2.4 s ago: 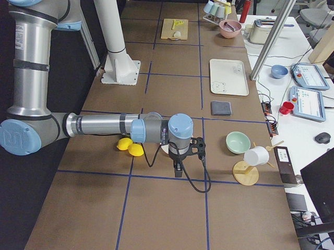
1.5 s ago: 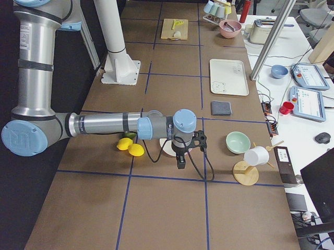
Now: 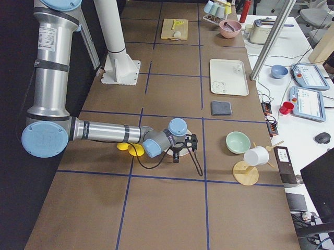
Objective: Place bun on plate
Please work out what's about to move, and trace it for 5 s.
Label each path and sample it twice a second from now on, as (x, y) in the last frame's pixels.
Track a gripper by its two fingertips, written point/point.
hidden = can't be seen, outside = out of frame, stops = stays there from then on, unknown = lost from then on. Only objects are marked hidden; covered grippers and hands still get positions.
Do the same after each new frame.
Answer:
round cream plate: (176, 144) (177, 141) (178, 138) (183, 116) (190, 90) (186, 77) (183, 71) stops
robot's right gripper: (176, 147)/(176, 160) (175, 152)/(175, 157) (177, 152)/(177, 152) (186, 134)/(186, 134) (191, 101)/(191, 101) (184, 81)/(184, 82) (179, 80)/(179, 80) (184, 78)/(182, 84) (200, 88)/(199, 99) (209, 120)/(212, 134) (196, 148)/(199, 165)

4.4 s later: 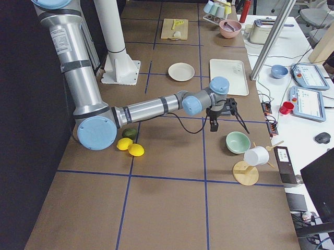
small white bun: (177, 34) (177, 34) (177, 34) (177, 34) (177, 34) (177, 34) (177, 34) (176, 45) (176, 57) (175, 69) (176, 72)
robot's left gripper: outside outside outside/(186, 3) (186, 15)/(184, 20) (179, 27)/(178, 32) (177, 29)/(176, 34) (177, 32)/(176, 33) (182, 35)/(181, 36) (183, 49)/(183, 51) (176, 68)/(176, 70) (177, 69)/(177, 71)
robot's right gripper: (209, 116)/(212, 129) (199, 146)/(202, 163) (184, 154)/(186, 172) (182, 155)/(184, 172) (182, 155)/(183, 173) (182, 155)/(183, 173) (182, 155)/(183, 173) (181, 155)/(182, 173) stops

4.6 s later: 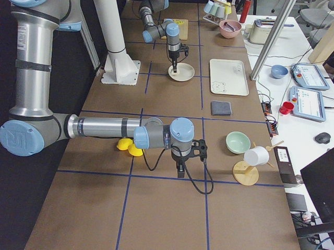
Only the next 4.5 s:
robot's left gripper: (175, 69)/(175, 71) (177, 69)/(178, 71) (178, 67)/(179, 72) (183, 56)/(182, 63) (191, 26)/(188, 31) (191, 0)/(188, 5) outside stops

